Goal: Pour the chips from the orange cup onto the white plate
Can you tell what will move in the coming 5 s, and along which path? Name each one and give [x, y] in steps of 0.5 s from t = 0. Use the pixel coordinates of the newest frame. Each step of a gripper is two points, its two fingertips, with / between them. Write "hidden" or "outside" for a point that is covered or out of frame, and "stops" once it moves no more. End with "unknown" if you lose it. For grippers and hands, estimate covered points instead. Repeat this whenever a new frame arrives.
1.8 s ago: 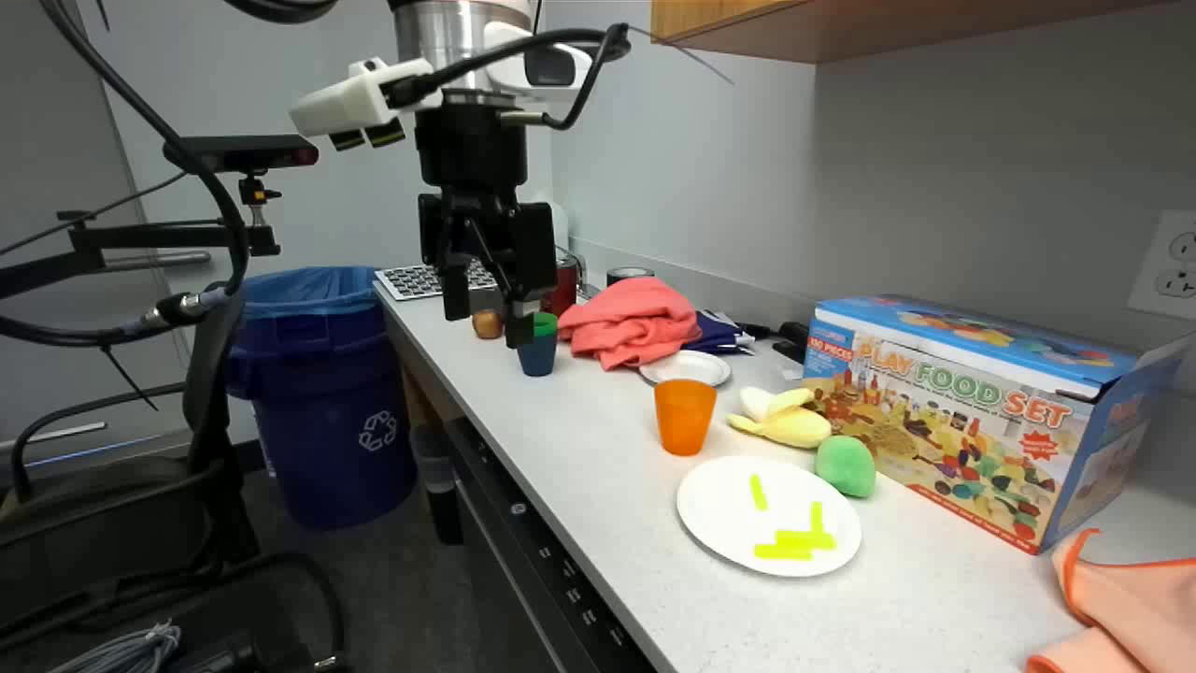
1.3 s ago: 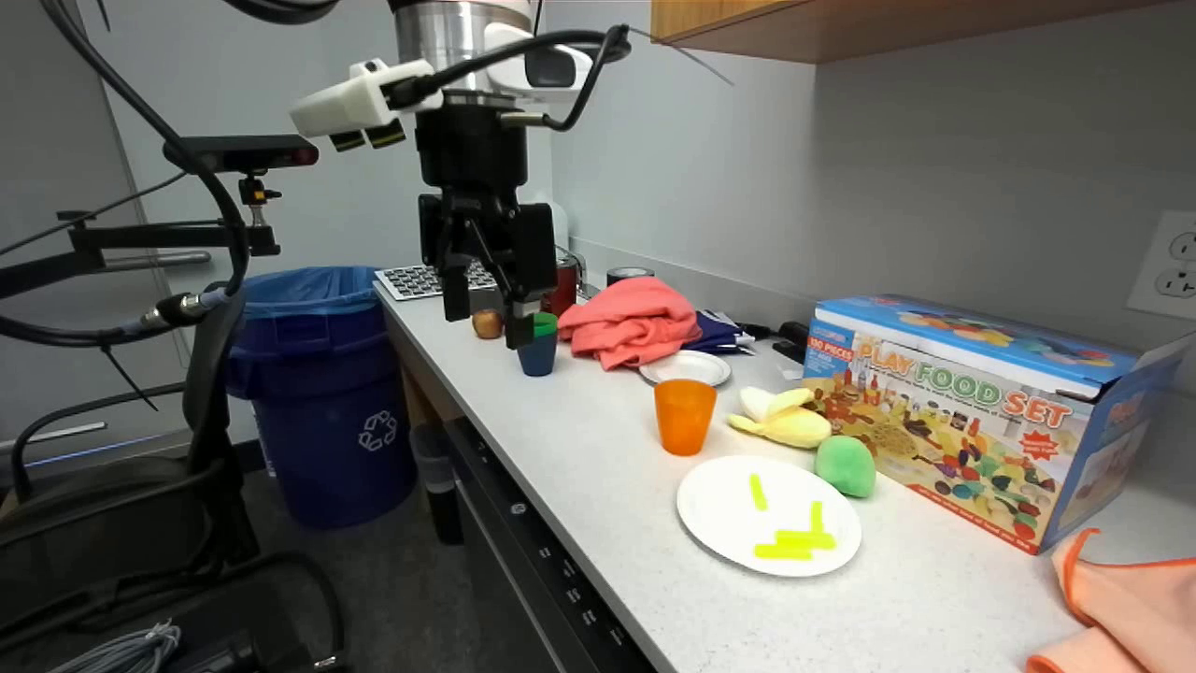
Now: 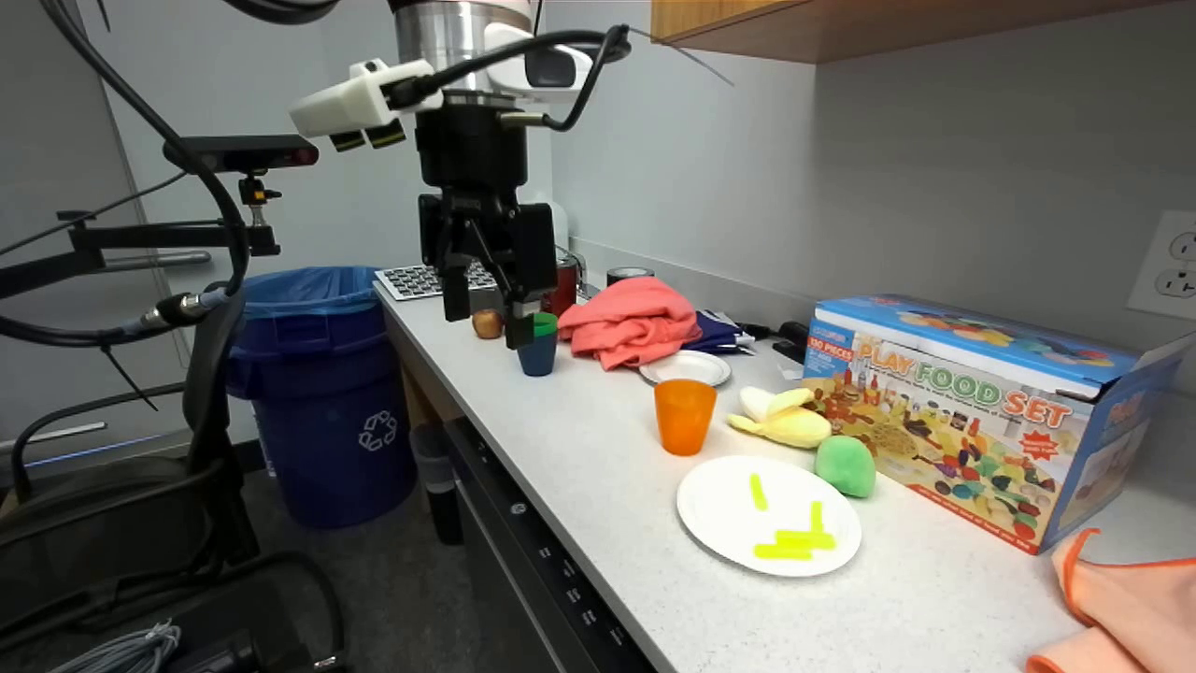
gripper: [521, 344]/[463, 320] [528, 340]/[470, 318] [607, 327]/[544, 313] [658, 340]/[596, 328] [658, 340]/[595, 327] [663, 345]/[602, 331] [679, 357]/[625, 334] [680, 369]/[627, 349] [676, 388]/[624, 368] [671, 398]/[628, 381] [660, 388]/[648, 383]

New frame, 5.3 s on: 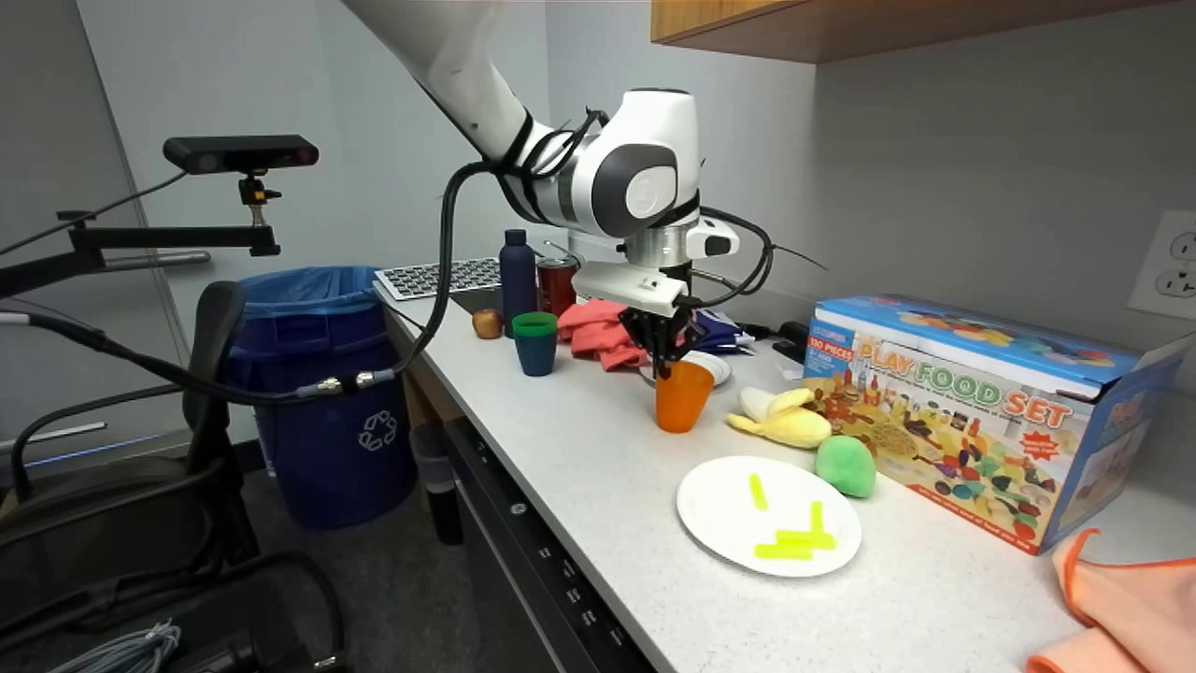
orange plastic cup: [682, 394] [692, 387] [701, 364] [707, 385] [716, 384] [725, 383] stops
gripper: [664, 379]/[662, 378] [678, 369]/[676, 368] [691, 336]/[690, 333] [704, 363]/[703, 361] [721, 361]/[720, 358] stops

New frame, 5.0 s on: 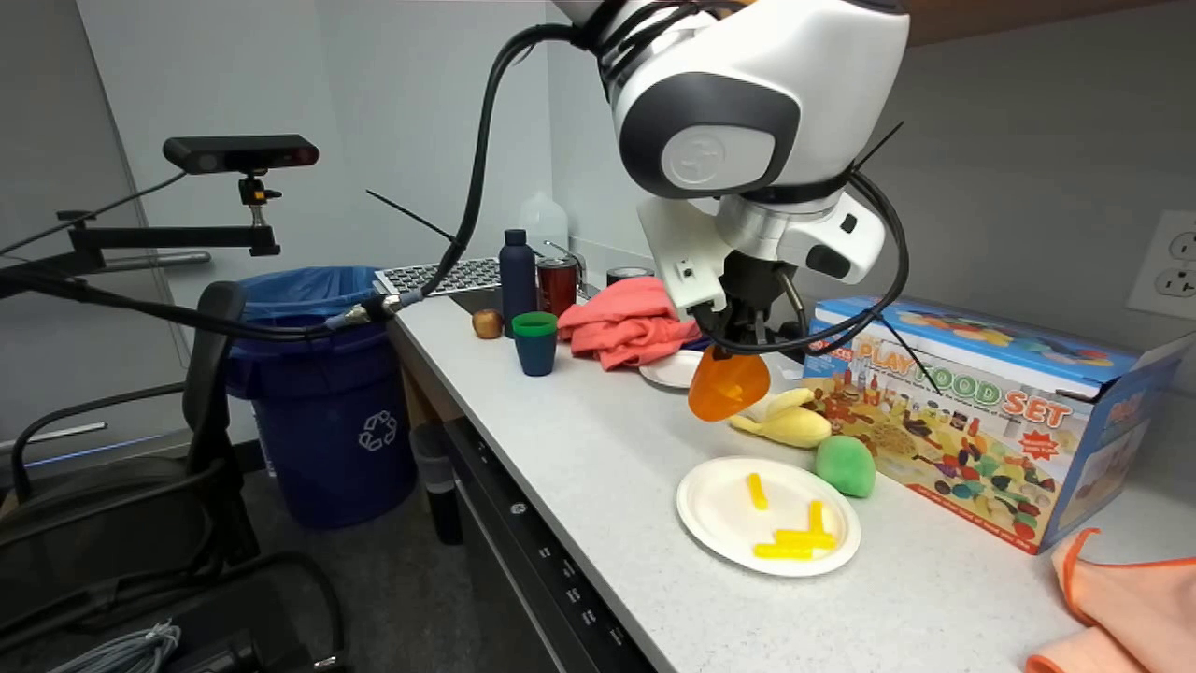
orange plastic cup: [727, 383] [717, 386] [715, 388] [726, 385] [732, 374] [747, 365] [757, 373] [766, 381] [762, 386] [725, 402] [697, 423]
yellow toy chips: hidden hidden hidden hidden hidden [758, 396] [773, 447] [787, 497] [796, 527] stops
gripper: [721, 360]/[720, 357] [710, 365]/[708, 362] [721, 365]/[721, 361] [739, 363]/[739, 360] [751, 366]/[752, 363] [767, 353]/[770, 350] [788, 362]/[791, 360] [799, 371]/[802, 369] [788, 373]/[790, 371] [735, 386]/[736, 383] [698, 410]/[698, 407]

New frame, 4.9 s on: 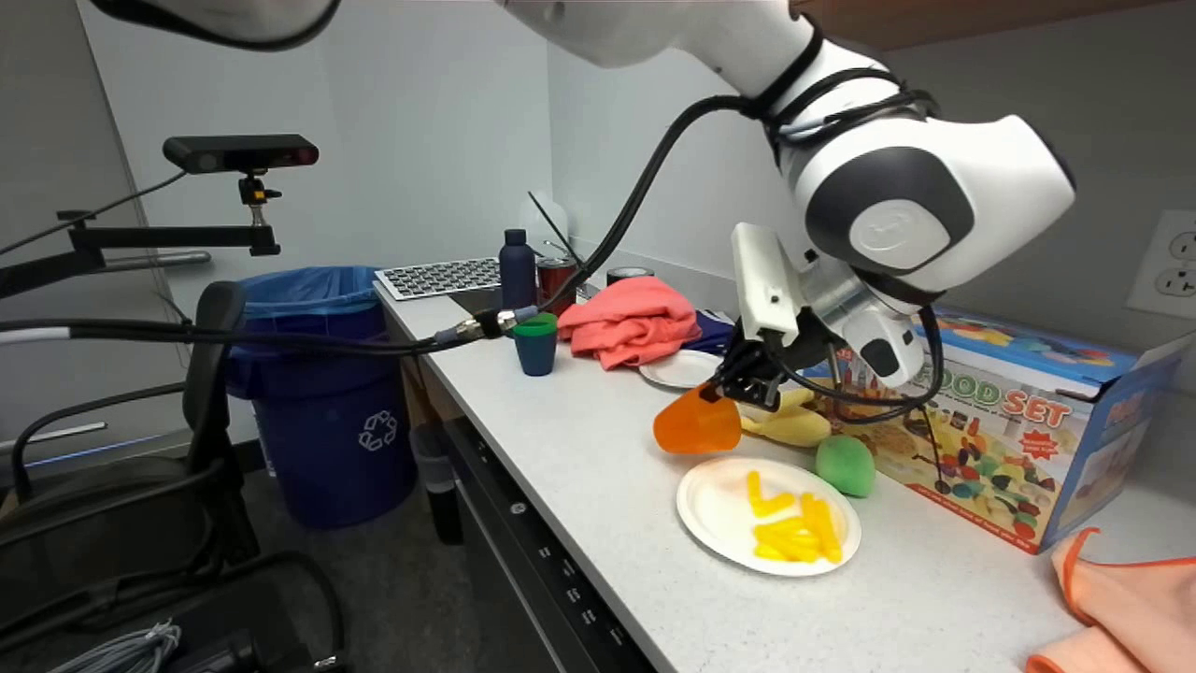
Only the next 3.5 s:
gripper: [705, 403]/[705, 400] [682, 408]/[681, 405] [673, 402]/[671, 400] [676, 409]/[673, 408] [674, 412]/[672, 411] [674, 411]/[672, 410] [684, 411]/[662, 401] [704, 395]/[649, 372]

